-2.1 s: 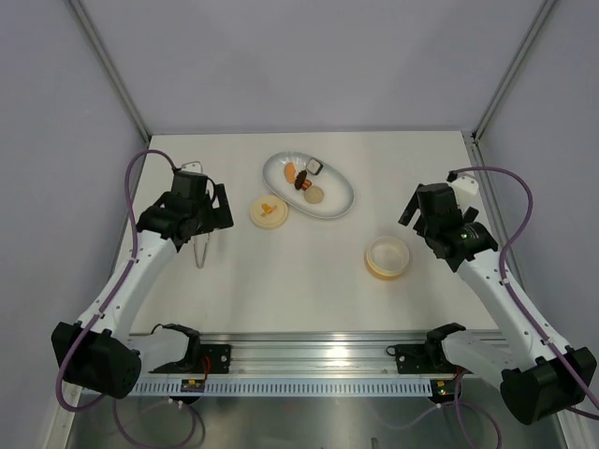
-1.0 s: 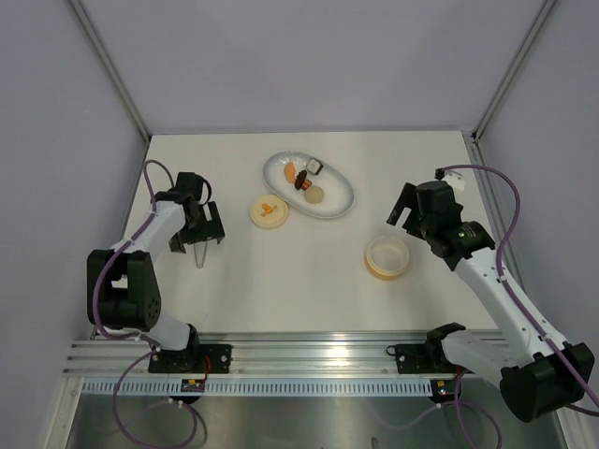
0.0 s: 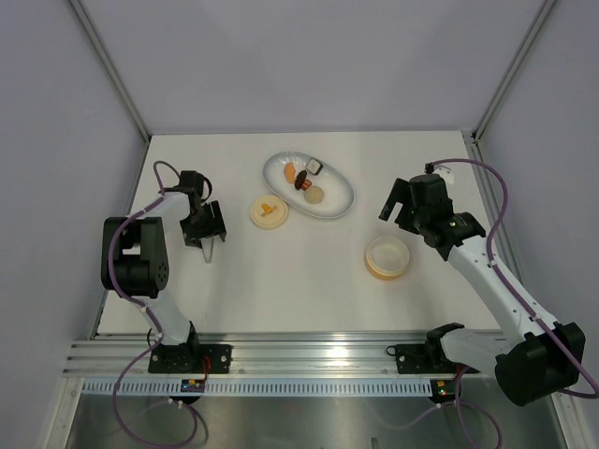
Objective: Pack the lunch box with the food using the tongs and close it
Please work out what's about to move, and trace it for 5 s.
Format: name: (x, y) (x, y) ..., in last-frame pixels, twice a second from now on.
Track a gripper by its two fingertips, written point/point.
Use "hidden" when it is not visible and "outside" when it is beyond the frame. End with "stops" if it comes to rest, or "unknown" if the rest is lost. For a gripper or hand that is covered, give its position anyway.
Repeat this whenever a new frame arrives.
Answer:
metal tongs: (206, 235) (206, 234) (209, 232) (247, 214) (271, 207) (281, 218) (291, 247) stops
robot's left gripper: (202, 246)/(223, 239) (200, 244)/(216, 240) (209, 241)/(214, 240) (238, 227)/(243, 227) (267, 212)/(271, 213) (273, 220)/(280, 222) (285, 250)/(294, 254) (280, 254)/(297, 262) (280, 256)/(295, 263) stops
robot's right gripper: (384, 210)/(415, 222) (384, 210)/(414, 222) (384, 210)/(414, 222) (385, 212)/(415, 224) (387, 211)/(418, 223) (387, 212)/(419, 224) (388, 214)/(420, 226) (388, 217)/(419, 229) (386, 219)/(417, 230) stops

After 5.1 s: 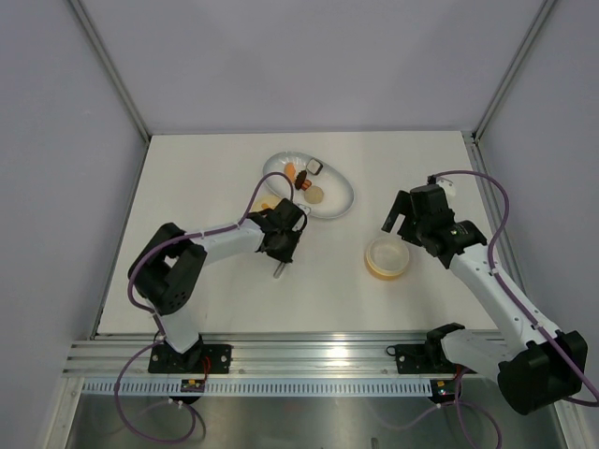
metal tongs: (291, 252) (288, 234) (282, 232) (273, 226) (273, 222) (273, 231) (277, 241) (278, 233) (282, 205) (288, 190) (292, 196)
robot's left gripper: (287, 259)/(288, 260) (281, 240)/(286, 243) (273, 239)/(283, 244) (277, 236)/(283, 238) (281, 229)/(286, 231) (282, 243)/(287, 244) (282, 247)/(289, 249) (283, 249)/(287, 250) (291, 198)/(296, 199) (295, 200)/(300, 202) (297, 204)/(304, 206)

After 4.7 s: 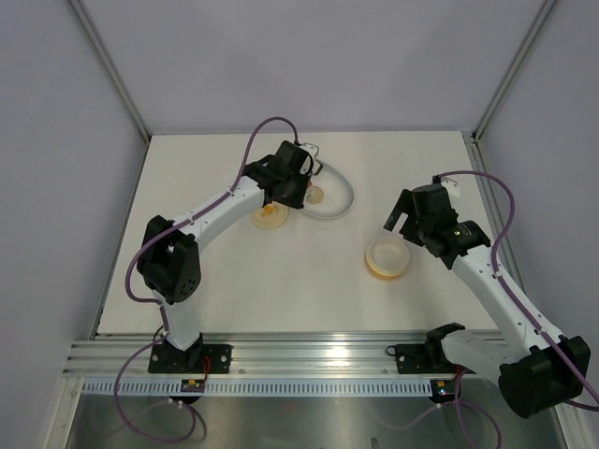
metal tongs: (288, 194) (295, 197) (296, 201) (308, 206) (310, 208) (311, 208) (310, 208) (309, 209) (309, 205) (304, 212) (295, 235)
robot's left gripper: (297, 202)/(301, 203) (297, 204)/(304, 207) (295, 204)/(305, 206) (294, 208)/(305, 211) (293, 209)/(306, 212) (289, 211)/(312, 217) (293, 218)/(312, 224) (296, 223)/(306, 226) (296, 220)/(303, 222) (295, 213)/(306, 216) (294, 214)/(306, 217)

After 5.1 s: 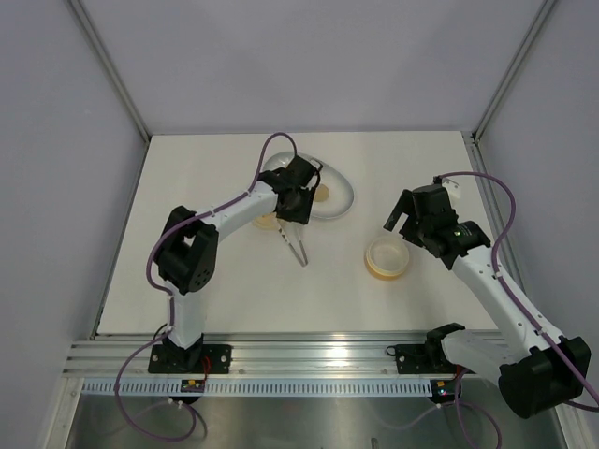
round cream lid with orange tab: (270, 212) (270, 212) (270, 212) (270, 212) (270, 212) (270, 212) (274, 214) (282, 219) stops
robot's left gripper: (292, 220)/(304, 222) (285, 243)/(310, 244) (285, 244)/(304, 243) (284, 254)/(293, 253) (272, 263)/(291, 265) (269, 253)/(294, 257) (279, 251)/(286, 253) (290, 257)/(300, 260) (286, 259)/(304, 266) (289, 259)/(302, 264) (289, 253)/(296, 256)

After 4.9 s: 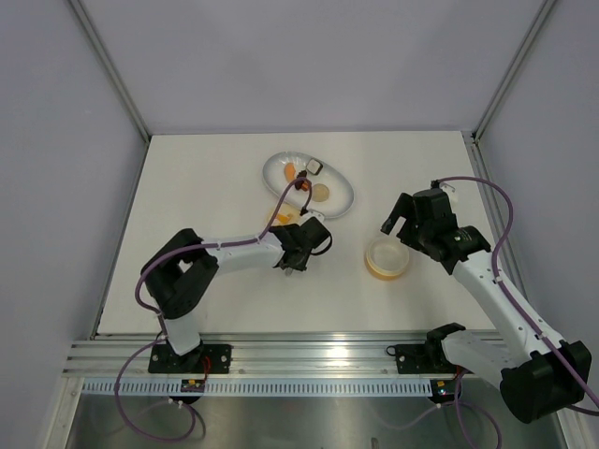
metal tongs: (301, 249) (303, 247) (308, 252) (312, 256) (311, 255) (306, 223) (304, 199) (316, 211) (321, 212) stops
robot's left gripper: (290, 258)/(297, 260) (292, 250)/(298, 252) (301, 265)/(312, 269) (299, 266)/(315, 272) (306, 265)/(309, 267) (290, 203)/(294, 204) (294, 210)/(302, 212) (295, 212)/(306, 215) (298, 215)/(308, 217) (306, 222)/(320, 224) (307, 221)/(329, 222)

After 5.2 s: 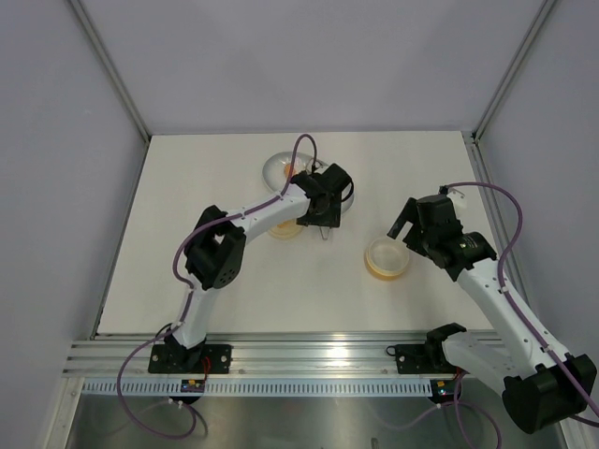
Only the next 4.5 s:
metal tongs: (322, 212) (322, 212) (324, 212) (325, 211) (326, 206) (327, 202) (329, 203) (331, 206) (335, 218) (344, 231)
round beige bun: hidden hidden hidden hidden hidden hidden (335, 184) (340, 186) (346, 200) (359, 216)
round yellow lunch box: (387, 257) (387, 257) (387, 257) (387, 257) (387, 257) (387, 257) (385, 255) (376, 241) (362, 224) (362, 224)
robot's left gripper: (308, 224)/(330, 225) (316, 225)/(333, 226) (317, 225)/(333, 225) (320, 225)/(328, 226) (321, 218)/(328, 219) (318, 216)/(325, 217) (318, 216)/(325, 218) (318, 216)/(325, 218) (323, 229)/(329, 231) (331, 240)/(337, 243)
robot's right gripper: (393, 229)/(423, 245) (393, 231)/(423, 246) (393, 231)/(423, 246) (393, 231)/(423, 246) (405, 234)/(436, 250) (428, 265)/(431, 268) (405, 280)/(408, 283) (392, 252)/(395, 256) (390, 226)/(395, 231) (403, 229)/(411, 238)

